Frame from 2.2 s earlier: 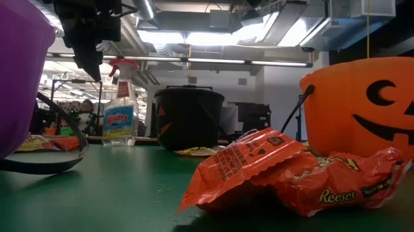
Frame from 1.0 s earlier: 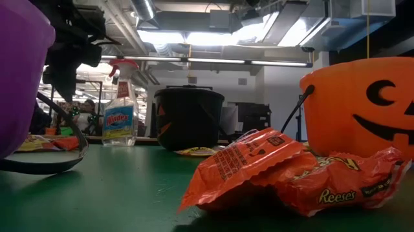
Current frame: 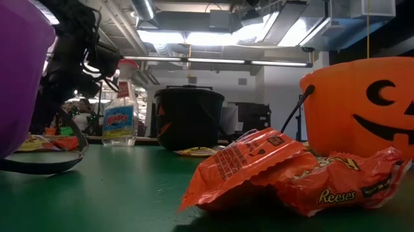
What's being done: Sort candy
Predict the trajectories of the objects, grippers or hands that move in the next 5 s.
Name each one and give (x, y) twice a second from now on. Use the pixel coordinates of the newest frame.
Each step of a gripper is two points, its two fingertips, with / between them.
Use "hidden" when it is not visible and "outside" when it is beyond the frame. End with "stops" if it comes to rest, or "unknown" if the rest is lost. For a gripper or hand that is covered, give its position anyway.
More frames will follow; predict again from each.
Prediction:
yellow candy packet: (43, 140) (43, 140) (43, 140) (43, 140) (52, 140) (74, 141) (96, 143) (105, 143) stops
robot's left gripper: (41, 122)/(45, 122) (49, 129)/(54, 129) (47, 130)/(51, 130) (36, 139)/(41, 139) (37, 142)/(39, 142) (49, 135)/(49, 135) (88, 93)/(88, 93) (102, 84)/(102, 84) (113, 112)/(112, 110) (111, 128)/(112, 127) (106, 142)/(108, 140)
robot's right gripper: outside outside outside outside outside outside outside outside outside outside outside/(213, 19)

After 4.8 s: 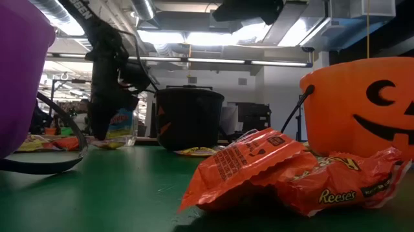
yellow candy packet: (105, 143) (109, 143) (103, 141) (95, 126) (93, 139) (92, 144) (92, 144) (93, 143) (94, 141) (87, 142) (93, 93)
robot's left gripper: (100, 141)/(102, 141) (105, 142)/(108, 140) (99, 147)/(99, 146) (99, 117)/(99, 117) (94, 54)/(94, 54) (90, 52)/(90, 52) (96, 114)/(97, 112) (93, 138)/(96, 137) (88, 148)/(91, 147) (84, 139)/(84, 139) (98, 77)/(98, 77)

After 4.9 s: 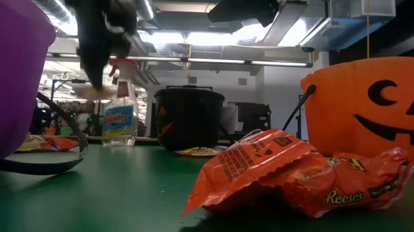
robot's left gripper: (99, 88)/(99, 88) (79, 3)/(79, 3) outside outside outside outside outside outside outside outside outside
robot's right gripper: outside/(210, 19) outside/(209, 20) outside/(209, 19) outside/(207, 15) outside/(207, 15) outside/(207, 17) (193, 16)/(202, 35) (191, 23)/(201, 40) (183, 80)/(194, 87) (183, 87)/(194, 93) (182, 87)/(195, 94)

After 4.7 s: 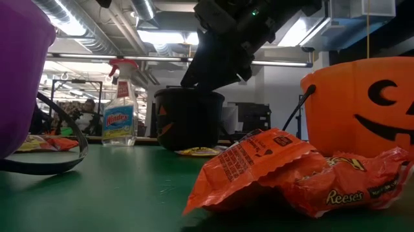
yellow and pink candy packet: (201, 151) (201, 151) (201, 151) (201, 151) (201, 151) (200, 152) (200, 152) (199, 152) (193, 146) (183, 136) (174, 114)
robot's right gripper: (183, 87)/(194, 94) (182, 87)/(195, 94) (180, 95)/(193, 101) (180, 96)/(193, 102) (181, 103)/(193, 108) (181, 104)/(192, 108) (185, 129)/(200, 127) (186, 157)/(201, 148) (190, 160)/(200, 155) (182, 142)/(186, 142) (166, 103)/(168, 104)

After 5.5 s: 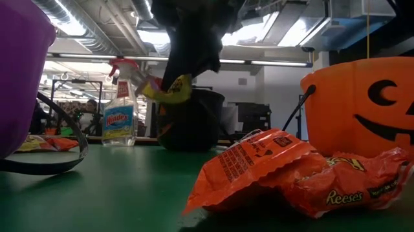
yellow and pink candy packet: (165, 89) (163, 41) (162, 22) (159, 15) (156, 12) (147, 61) (137, 125) (133, 154) (134, 155) (140, 157) (154, 143)
robot's right gripper: (165, 90)/(167, 92) (165, 40)/(167, 44) (163, 19)/(165, 23) (159, 14)/(161, 18) (154, 7)/(156, 12) outside outside/(150, 2) (157, 44)/(159, 49) (130, 125)/(148, 132) (143, 166)/(162, 157) (160, 166)/(167, 160)

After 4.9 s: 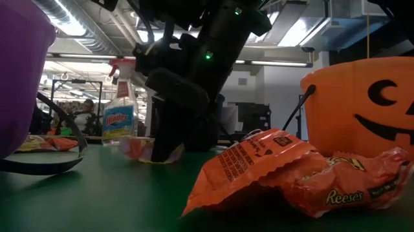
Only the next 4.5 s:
yellow and pink candy packet: (151, 150) (169, 116) (184, 83) (183, 77) (184, 66) (173, 49) (163, 36) (158, 31) (153, 27) (148, 22)
robot's left gripper: outside outside outside outside outside outside (147, 21)/(136, 18) (153, 34)/(147, 34) (147, 29)/(146, 29) (142, 23)/(142, 23)
robot's right gripper: (158, 166)/(168, 159) (177, 144)/(179, 143) (188, 91)/(190, 91) (187, 85)/(189, 85) (188, 78)/(190, 79) (174, 51)/(177, 53) (165, 43)/(167, 46) (163, 42)/(166, 45) (162, 40)/(165, 44) (171, 43)/(177, 52)

